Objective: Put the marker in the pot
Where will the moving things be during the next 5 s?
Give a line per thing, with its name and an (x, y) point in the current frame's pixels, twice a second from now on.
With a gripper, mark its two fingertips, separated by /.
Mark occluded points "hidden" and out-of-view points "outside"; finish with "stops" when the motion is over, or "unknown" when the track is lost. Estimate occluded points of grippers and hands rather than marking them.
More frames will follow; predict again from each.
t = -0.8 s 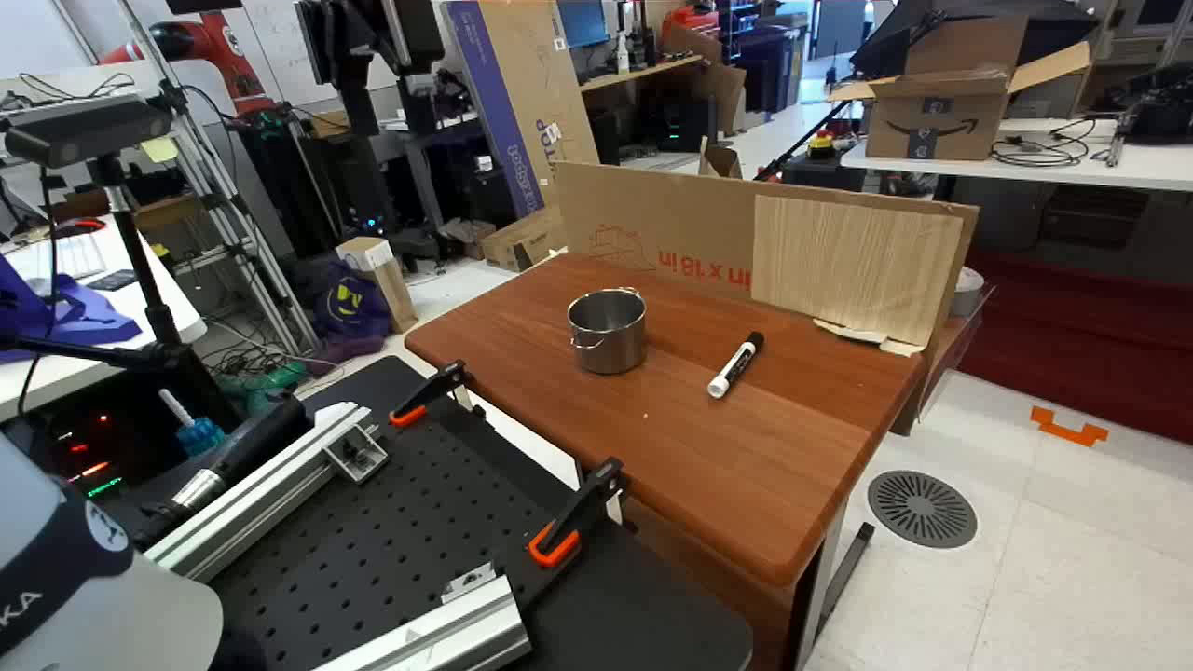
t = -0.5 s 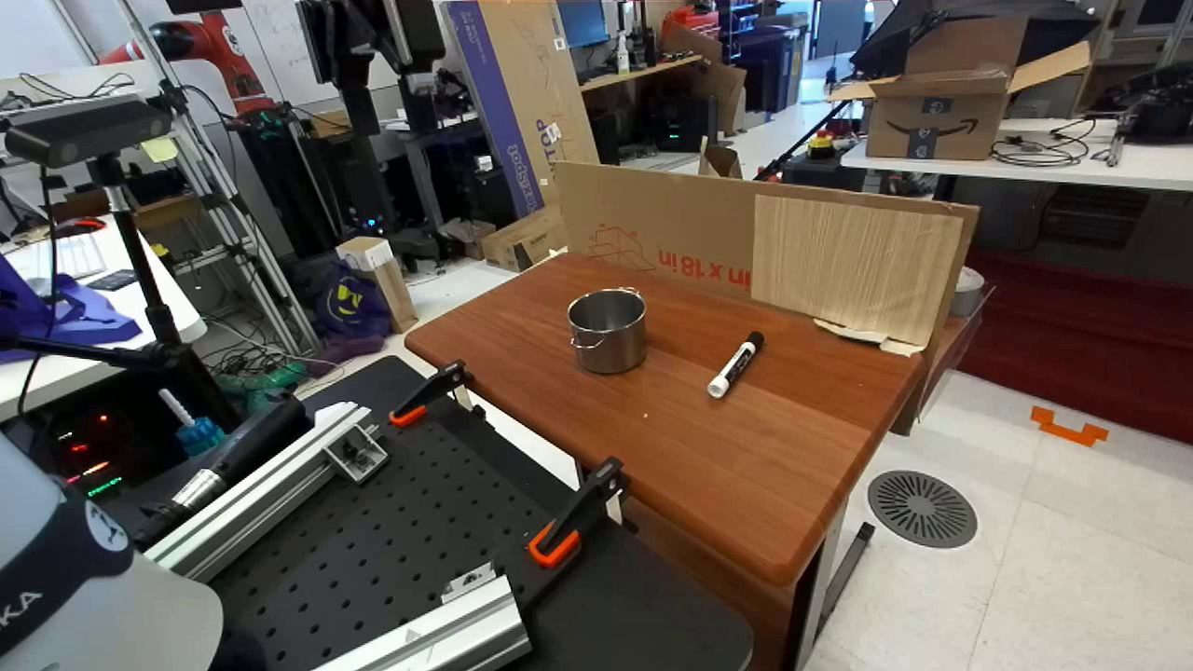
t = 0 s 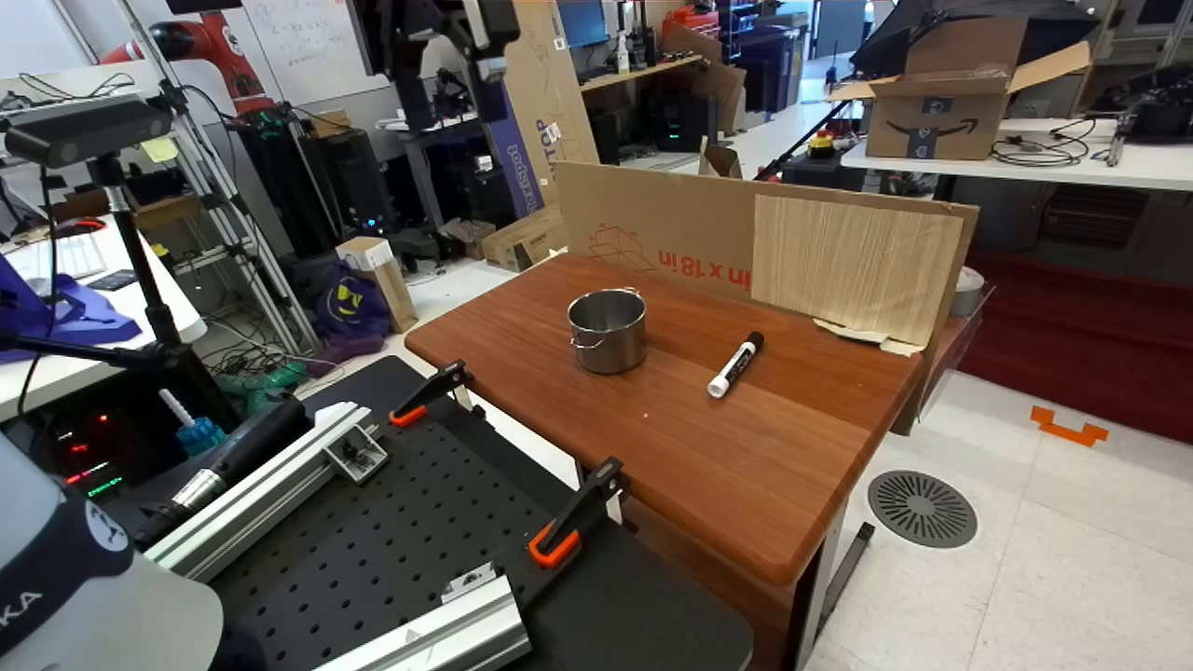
gripper: (494, 120)/(427, 130) (639, 126)/(551, 132) (752, 175)/(659, 166) (795, 243)/(714, 218) (804, 307)/(732, 275) (795, 346)/(729, 310) (789, 365)/(727, 328) (786, 373)/(726, 337) (780, 374)/(741, 352) (770, 362)/(758, 354) (777, 351)/(764, 344)

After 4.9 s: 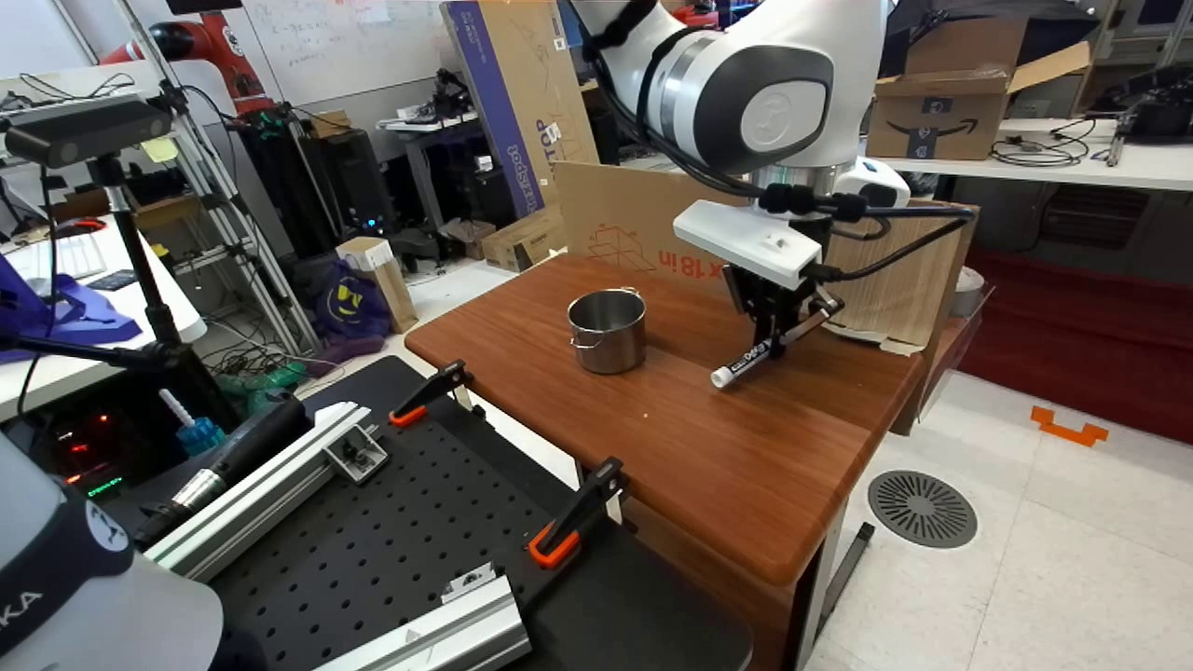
black and white marker: (748, 360) (748, 313) (710, 282) (670, 253) (637, 233) (643, 278) (635, 294) (626, 304) (620, 310) stops
gripper: (775, 356)/(762, 349) (779, 306)/(765, 300) (745, 252)/(732, 247) (677, 200)/(666, 196) (667, 211)/(656, 206) (672, 255)/(660, 250) (665, 270)/(654, 265) (655, 281)/(644, 276) (646, 291)/(632, 284) (659, 296)/(615, 274) (652, 287)/(600, 263)

